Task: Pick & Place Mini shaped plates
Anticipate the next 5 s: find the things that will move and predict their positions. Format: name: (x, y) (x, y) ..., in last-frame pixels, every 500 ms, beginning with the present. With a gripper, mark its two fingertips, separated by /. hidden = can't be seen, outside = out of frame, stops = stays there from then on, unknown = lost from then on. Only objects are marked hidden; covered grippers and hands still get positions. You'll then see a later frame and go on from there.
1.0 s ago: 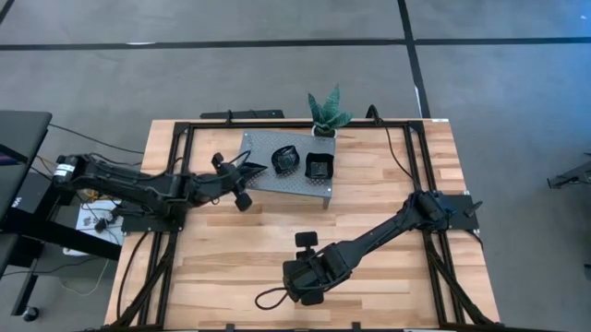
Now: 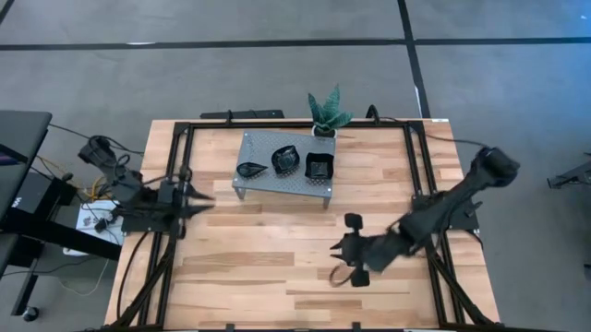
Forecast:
robot's left gripper: (218, 197)/(217, 202) (215, 205)/(214, 211) (202, 190)/(201, 196) (211, 199)/(210, 204) (201, 187)/(200, 193) (215, 211)/(214, 217) (219, 201)/(218, 206) (222, 201)/(221, 206) (227, 202)/(226, 207) (219, 174)/(221, 179) (212, 172)/(213, 177)
robot's right gripper: (332, 252)/(331, 247) (344, 229)/(343, 224) (361, 221)/(359, 216) (364, 220)/(362, 215) (368, 219)/(367, 215) stops

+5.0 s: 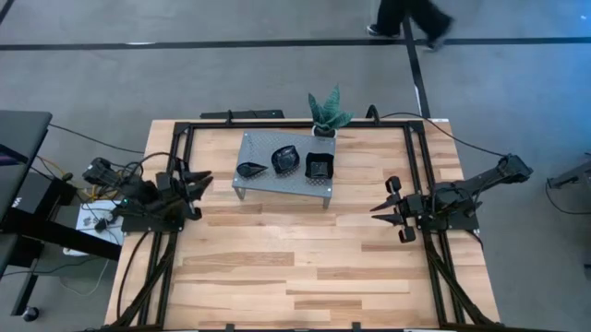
robot's left gripper: (212, 172)/(213, 177) (218, 191)/(218, 196) stops

